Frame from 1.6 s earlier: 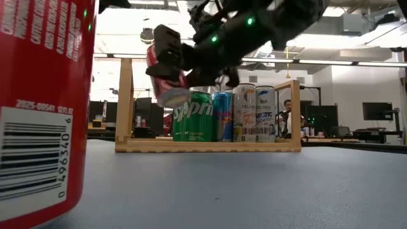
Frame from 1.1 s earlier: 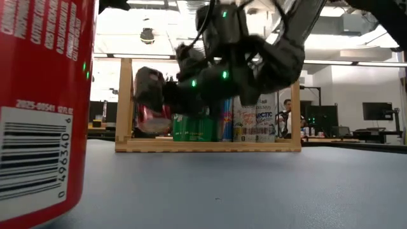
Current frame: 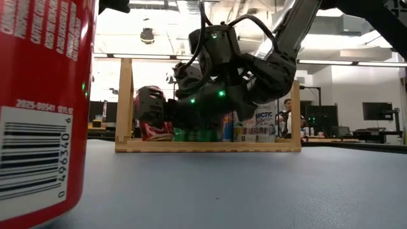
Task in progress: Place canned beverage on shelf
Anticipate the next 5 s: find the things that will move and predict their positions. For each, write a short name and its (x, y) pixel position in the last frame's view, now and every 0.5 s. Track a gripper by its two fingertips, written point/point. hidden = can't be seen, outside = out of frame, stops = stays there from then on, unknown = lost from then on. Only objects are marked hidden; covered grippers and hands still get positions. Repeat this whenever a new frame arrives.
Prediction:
robot's left gripper: (131, 10)/(130, 3) (131, 10)/(129, 3) (127, 14)/(124, 7) (137, 32)/(137, 31) outside outside outside outside outside (118, 1)/outside (117, 1)/outside
robot's right gripper: (153, 122)/(167, 124) (144, 133)/(164, 135) (146, 133)/(169, 133) (181, 58)/(198, 60) (178, 25)/(181, 30) (158, 67)/(159, 66) (148, 84)/(151, 83) (145, 101)/(149, 99) (146, 107)/(150, 106) (148, 107)/(150, 105) (157, 99)/(156, 96)

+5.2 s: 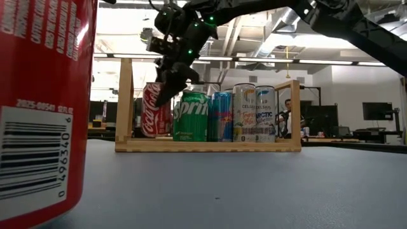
red Coca-Cola can: (157, 110) (159, 113) (160, 114) (160, 117) stops
robot's left gripper: (117, 1)/outside (119, 4)/(119, 3) (119, 6)/(120, 5) (120, 7)/(120, 6) (120, 7)/(120, 6) (119, 8)/(119, 7) (118, 7)/(118, 5) (118, 6)/(118, 5) (124, 13)/(124, 12) (141, 24)/(141, 24) (161, 63)/(161, 63)
robot's right gripper: (158, 99)/(155, 95) (161, 103)/(157, 98) (161, 107)/(156, 102) (162, 108)/(158, 103) (166, 89)/(163, 84) (160, 56)/(159, 55) (168, 85)/(168, 85) (184, 92)/(184, 92) (182, 91)/(182, 91) (197, 47)/(197, 47) outside

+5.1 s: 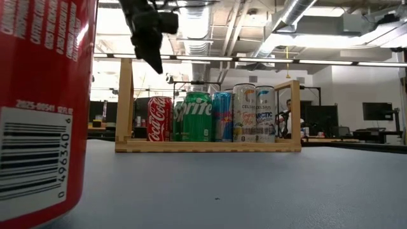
robot's left gripper: (162, 71)/(162, 71) (159, 99)/(159, 99) (165, 106)/(165, 106) (167, 108)/(167, 108) (167, 108)/(167, 108) (169, 117)/(169, 117) (170, 123)/(170, 123) (169, 122)/(169, 122) (170, 121)/(170, 121) (165, 32)/(165, 32) outside

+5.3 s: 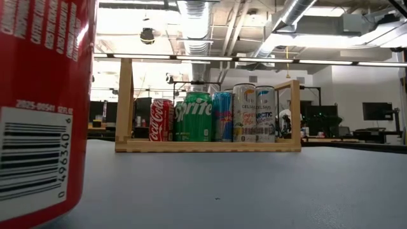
red Coca-Cola can: (35, 102) (35, 102) (36, 101) (45, 98) (62, 92) (100, 77) (158, 55) (161, 64) (165, 83) (168, 103) (169, 113)
robot's right gripper: outside outside outside/(66, 2) outside/(100, 51) (56, 23)/(106, 54) (113, 51)/(138, 62) (160, 37)/(165, 39) (164, 50)/(163, 52) (168, 71)/(163, 71) (173, 86)/(165, 86) (175, 98)/(166, 98)

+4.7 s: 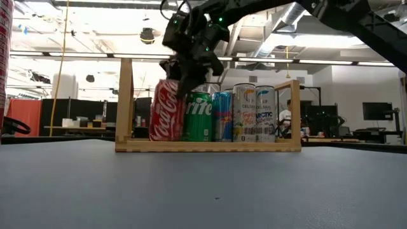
red Coca-Cola can: (168, 111) (170, 115) (162, 116) stops
robot's left gripper: outside outside outside outside outside (95, 1)/outside (151, 41)/(151, 41) (165, 81)/(165, 81) (154, 96)/(154, 96) (163, 102)/(163, 102) (173, 109)/(173, 109)
robot's right gripper: (173, 94)/(165, 93) (176, 101)/(165, 99) (172, 99)/(160, 97) (173, 101)/(163, 97) (166, 68)/(160, 64) (157, 42)/(157, 42) outside outside stops

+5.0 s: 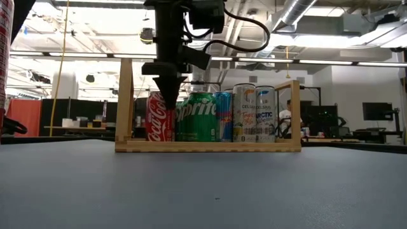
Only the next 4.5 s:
robot's left gripper: (173, 109)/(173, 109) (172, 105)/(172, 105) (156, 106)/(156, 106) (156, 123)/(156, 123) (167, 124)/(167, 124) (171, 124)/(171, 124) (176, 83)/(176, 83) outside outside outside

